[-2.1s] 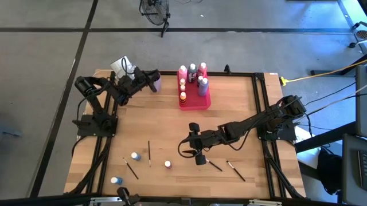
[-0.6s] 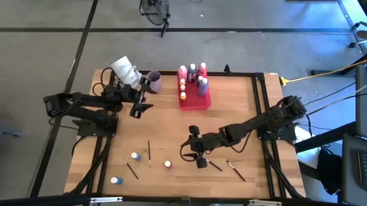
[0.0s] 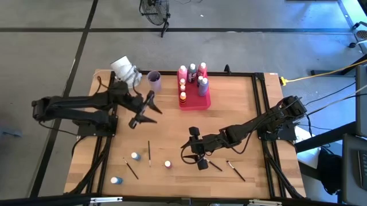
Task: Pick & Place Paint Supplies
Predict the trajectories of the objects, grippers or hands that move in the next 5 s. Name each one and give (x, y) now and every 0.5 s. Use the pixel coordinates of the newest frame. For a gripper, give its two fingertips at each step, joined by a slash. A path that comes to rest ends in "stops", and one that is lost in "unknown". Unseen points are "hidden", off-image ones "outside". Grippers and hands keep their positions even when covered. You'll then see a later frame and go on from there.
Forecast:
small light blue paint bottle: (136, 156) (136, 156) (136, 156) (136, 156) (136, 156) (136, 156) (136, 156) (136, 156) hidden hidden (143, 139)
robot's left gripper: (162, 114)/(157, 122) (151, 131)/(147, 139) (139, 140)/(137, 148) (135, 148)/(131, 156) (135, 150)/(131, 158) (136, 152)/(132, 159) (137, 153)/(134, 161) (138, 152)/(135, 160) (138, 153)/(136, 158) (138, 152)/(136, 156) (143, 141)/(141, 145)

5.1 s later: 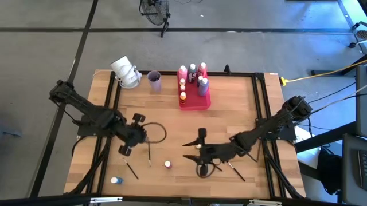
small light blue paint bottle: (143, 139) (163, 119) (181, 110) (185, 103) stops
robot's left gripper: (144, 136)/(142, 141) (164, 116)/(162, 121) (182, 107)/(179, 111) (186, 99)/(184, 102) (185, 99)/(183, 103) (185, 100)/(183, 103) (184, 102)/(183, 106) (185, 102)/(183, 106) (186, 101)/(184, 106) (187, 101)/(184, 107) (189, 98)/(187, 105)
robot's right gripper: (183, 155)/(182, 146) (192, 151)/(195, 142) (196, 148)/(200, 140) (199, 146)/(203, 138) stops

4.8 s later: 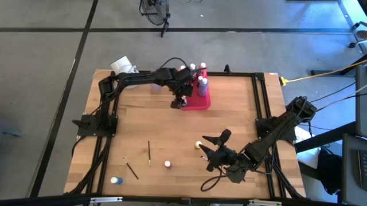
robot's left gripper: (188, 97)/(186, 104) (188, 95)/(185, 103) (162, 93)/(161, 102) (141, 97)/(144, 105) (156, 110)/(157, 118) (168, 117)/(166, 125) stops
robot's right gripper: (199, 144)/(203, 136) (200, 144)/(203, 136) (200, 147)/(203, 139) (208, 160)/(207, 152) (223, 157)/(227, 151) (229, 157)/(234, 153) (224, 162)/(228, 158) (225, 164)/(229, 159) (226, 163)/(231, 159) (230, 161)/(236, 157) (233, 159)/(236, 156)

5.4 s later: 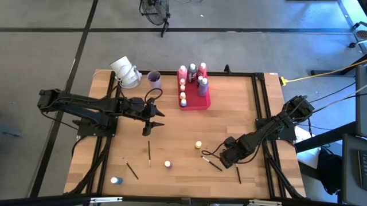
black-handled paintbrush: (238, 171) hidden hidden hidden (191, 133) (182, 130) (180, 129) (179, 129) (179, 129) (178, 117) (162, 93)
robot's left gripper: (165, 117)/(164, 125) (165, 117)/(164, 125) (166, 117)/(165, 125) (172, 118)/(169, 127) (182, 127)/(178, 136) (186, 125)/(183, 134) (185, 127)/(182, 136) (185, 128)/(182, 135) (184, 130)/(184, 130) (185, 124)/(185, 124) (165, 87)/(165, 88)
robot's right gripper: (234, 157)/(236, 156) (235, 157)/(235, 157) (233, 147)/(233, 147) (205, 130)/(205, 130) (187, 131)/(187, 131) (180, 129)/(180, 129) (176, 128)/(176, 128) (177, 127)/(177, 127) (177, 129)/(177, 129) (179, 131)/(181, 124) (185, 136)/(188, 127)

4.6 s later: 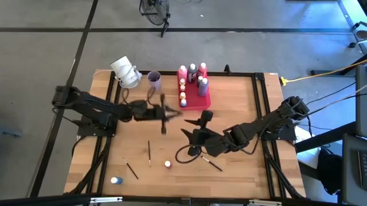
black-handled paintbrush: (178, 114) (158, 88) (147, 76) (150, 75) (154, 76) (155, 78) hidden hidden (155, 79) stops
robot's left gripper: (183, 113)/(183, 114) (161, 84)/(162, 85) (143, 69)/(143, 70) (148, 69)/(149, 69) (153, 72)/(153, 72) (156, 73)/(157, 74) (157, 73)/(159, 75) (159, 71)/(161, 77) (164, 91)/(161, 101) (166, 102)/(162, 111) (169, 106)/(164, 113)
robot's right gripper: (181, 130)/(185, 121) (186, 137)/(188, 127) (186, 134)/(189, 124) (185, 133)/(188, 123) (186, 132)/(189, 123) (187, 132)/(190, 123) (188, 132)/(191, 123) (188, 131)/(191, 123) (191, 132)/(195, 123) (195, 172)/(194, 162) (200, 153)/(204, 145)

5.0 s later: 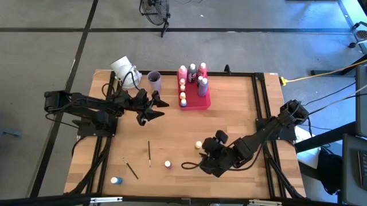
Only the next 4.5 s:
robot's left gripper: (169, 106)/(164, 113) (169, 106)/(165, 114) (169, 110)/(164, 117) (169, 112)/(164, 119) (168, 114)/(163, 121) (168, 113)/(163, 120) (169, 103)/(165, 111) (168, 99)/(166, 108) stops
robot's right gripper: (200, 153)/(204, 145) (196, 148)/(204, 138) (194, 149)/(203, 139) (194, 146)/(202, 138) (196, 145)/(201, 140) (199, 141)/(202, 137) (201, 118)/(205, 113) (203, 98)/(207, 94) stops

